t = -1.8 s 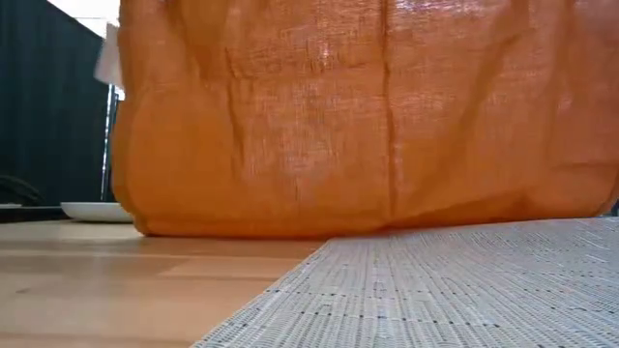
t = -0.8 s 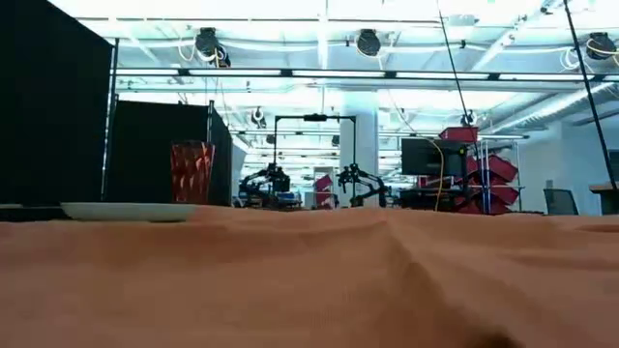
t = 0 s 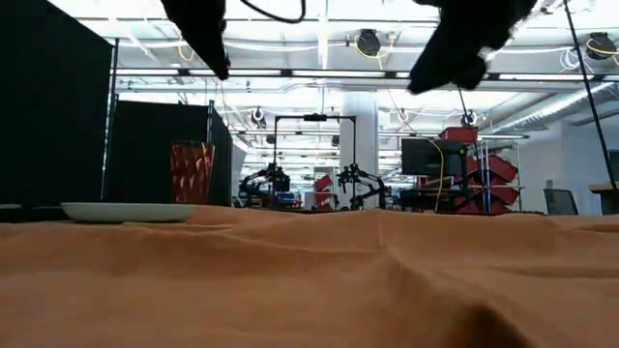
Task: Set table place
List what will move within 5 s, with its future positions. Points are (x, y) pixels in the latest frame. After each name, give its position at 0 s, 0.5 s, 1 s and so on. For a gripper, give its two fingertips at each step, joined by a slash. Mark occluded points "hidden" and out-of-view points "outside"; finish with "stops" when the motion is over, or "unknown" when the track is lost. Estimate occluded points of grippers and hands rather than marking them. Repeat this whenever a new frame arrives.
left gripper: (222, 80)/(228, 70) (183, 115)/(191, 106) (236, 137)/(241, 130) (232, 136)/(238, 129) (228, 134)/(235, 128) (224, 132)/(232, 127) (217, 132)/(226, 126) (210, 127)/(221, 123) (198, 121)/(211, 118) (192, 117)/(207, 113) (189, 114)/(205, 110)
right gripper: (410, 79)/(412, 93) (406, 139)/(410, 146) (402, 151)/(406, 158) (377, 163)/(383, 171) (352, 176)/(359, 185) (327, 189)/(336, 198) (329, 188)/(339, 198) (352, 201)/(364, 208) (360, 209)/(375, 212) (359, 213)/(371, 215) (353, 215)/(360, 217)

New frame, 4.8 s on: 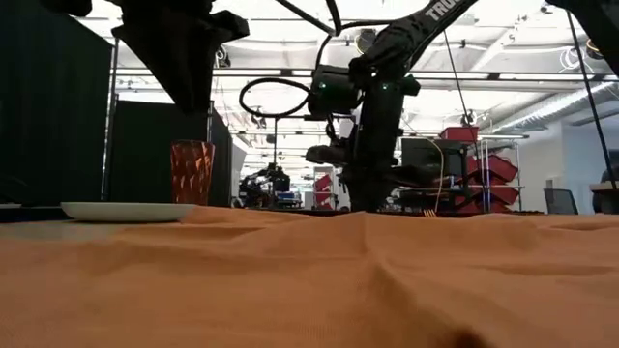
orange cloth napkin: (324, 276) (329, 260) (338, 238) (343, 230) stops
left gripper: (189, 114)/(205, 110) (189, 114)/(205, 110) (195, 114)/(212, 110) (218, 119)/(231, 115) (249, 126)/(258, 122) (278, 128)/(292, 122) (304, 146)/(322, 139) (307, 181)/(326, 178) (293, 187)/(314, 185) (282, 193)/(303, 193) (279, 201)/(299, 203)
right gripper: (359, 216)/(368, 217) (342, 202)/(348, 203) (336, 188)/(341, 190) (343, 188)/(348, 189) (342, 187)/(347, 189) (341, 186)/(346, 188) (341, 184)/(346, 186) (344, 180)/(349, 182) stops

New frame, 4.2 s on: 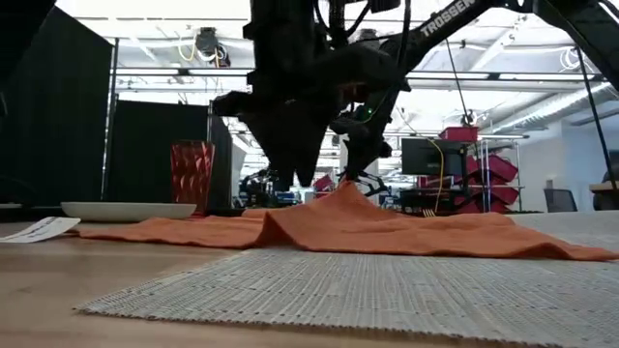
orange cloth napkin: (343, 229) (343, 229) (343, 228) (343, 228) (336, 224) (324, 217) (301, 191) (298, 160) (302, 142) (299, 129) (297, 119)
left gripper: (284, 189)/(306, 188) (281, 196)/(302, 197) (277, 204)/(298, 207) (274, 212)/(294, 217) (270, 213)/(290, 227) (269, 189)/(280, 197) (263, 127)/(269, 133) (268, 55)/(274, 61) (278, 25)/(285, 30) (262, 21)/(269, 26) (244, 26)/(250, 31)
right gripper: (346, 180)/(351, 182) (345, 178)/(350, 180) (344, 176)/(349, 178) (343, 174)/(348, 176) (343, 170)/(348, 172) (343, 161)/(347, 163) (346, 127)/(351, 129) (355, 86)/(360, 88) (361, 70)/(365, 72) (374, 58)/(379, 60) (387, 41)/(392, 43)

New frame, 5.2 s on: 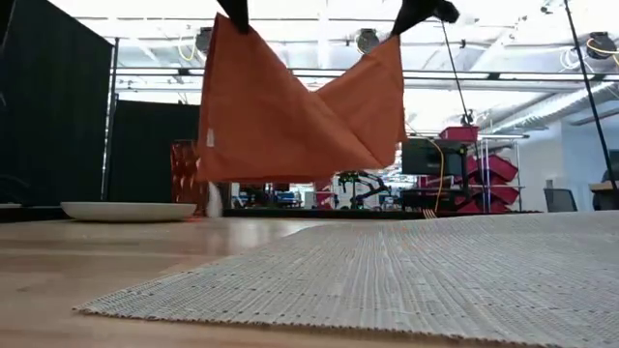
orange cloth napkin: (297, 116) (310, 113) (323, 110) (329, 115) (328, 133) (330, 141) (330, 137) (336, 147) (337, 169) (337, 179) (339, 187)
left gripper: (240, 30)/(246, 34) (237, 39)/(242, 42) (233, 47)/(238, 51) (229, 59)/(234, 63) (229, 73)/(234, 78) (239, 70)/(244, 74) (232, 59)/(237, 63) (228, 72)/(233, 76) (231, 106)/(236, 110) (236, 124)/(241, 128) (242, 140)/(247, 144)
right gripper: (391, 35)/(396, 37) (401, 30)/(406, 32) (412, 24)/(417, 26) (418, 34)/(424, 36) (419, 63)/(424, 65) (416, 66)/(422, 67) (422, 55)/(428, 56) (433, 64)/(439, 66) (437, 96)/(443, 98) (429, 116)/(435, 118) (422, 130)/(427, 132)

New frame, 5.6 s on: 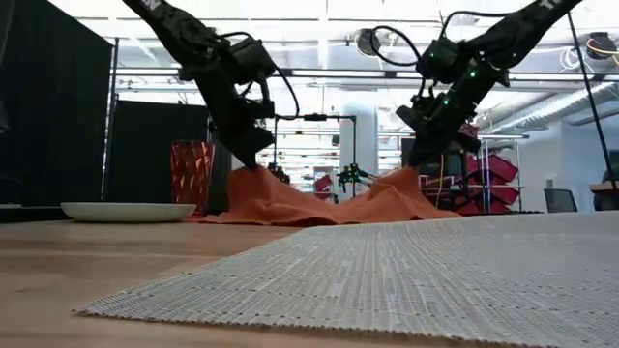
left gripper: (251, 167)/(255, 171) (255, 168)/(260, 170) (260, 169)/(265, 169) (264, 169)/(270, 168) (276, 171)/(282, 171) (288, 172)/(294, 173) (299, 165)/(306, 167) (301, 167)/(309, 169) (287, 184)/(295, 185) (279, 190)/(286, 190) (279, 190)/(286, 190)
right gripper: (408, 165)/(414, 167) (407, 166)/(414, 170) (405, 167)/(415, 172) (403, 167)/(415, 174) (405, 171)/(416, 179) (407, 175)/(417, 184) (406, 175)/(415, 183) (406, 178)/(415, 187) (401, 186)/(410, 194) (396, 190)/(408, 196) (396, 194)/(412, 196)

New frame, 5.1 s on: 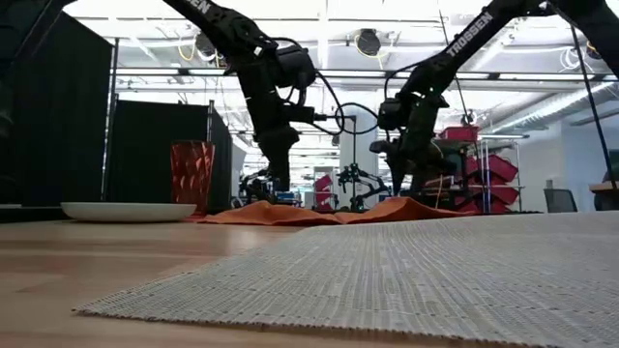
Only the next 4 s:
grey woven placemat: (426, 275) (426, 275) (426, 275) (426, 275) (426, 275) (397, 276) (356, 277) stops
left gripper: (279, 190)/(286, 190) (283, 191)/(290, 190) (301, 192)/(310, 191) (312, 195)/(325, 192) (307, 219)/(323, 214) (245, 248)/(267, 242) (181, 233)/(206, 227) (189, 202)/(204, 198) (172, 188)/(189, 185)
right gripper: (396, 195)/(413, 196) (395, 156)/(410, 163) (453, 168)/(469, 177) (553, 186)/(563, 194) (615, 221)/(617, 229) (597, 264)/(601, 272) (473, 253)/(487, 254) (403, 190)/(415, 187) (432, 133)/(440, 131)

